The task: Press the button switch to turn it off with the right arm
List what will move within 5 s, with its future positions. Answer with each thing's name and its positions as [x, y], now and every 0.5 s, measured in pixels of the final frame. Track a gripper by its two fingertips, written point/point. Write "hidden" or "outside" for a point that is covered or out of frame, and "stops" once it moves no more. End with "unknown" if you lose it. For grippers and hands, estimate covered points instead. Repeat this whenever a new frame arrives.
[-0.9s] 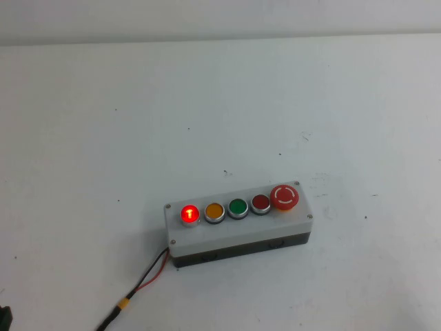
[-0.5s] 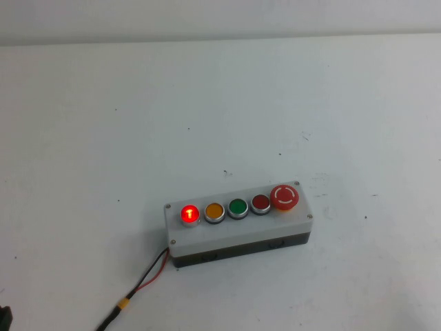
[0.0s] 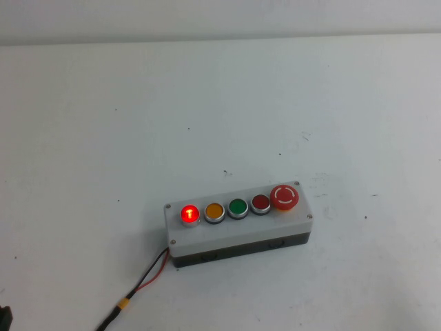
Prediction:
robot's right gripper: outside outside outside [370, 208]/[370, 208] [218, 197]/[218, 197] [181, 198]/[181, 198] [184, 203]/[184, 203] [188, 208]/[188, 208] [182, 212]/[182, 212] [185, 157]/[185, 157] [204, 212]/[204, 212]

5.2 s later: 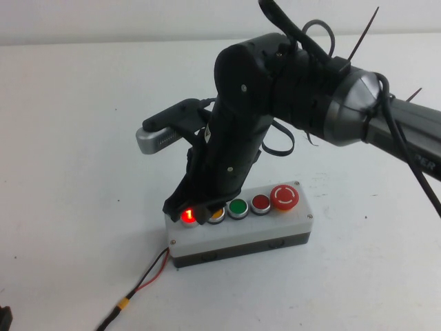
robot's right gripper: [199, 216]/[199, 216] [194, 215]/[194, 215] [191, 211]/[191, 211] [192, 211]/[192, 211] [197, 220]/[197, 220] [189, 160]/[189, 160] [337, 210]/[337, 210] [428, 247]/[428, 247] outside outside outside

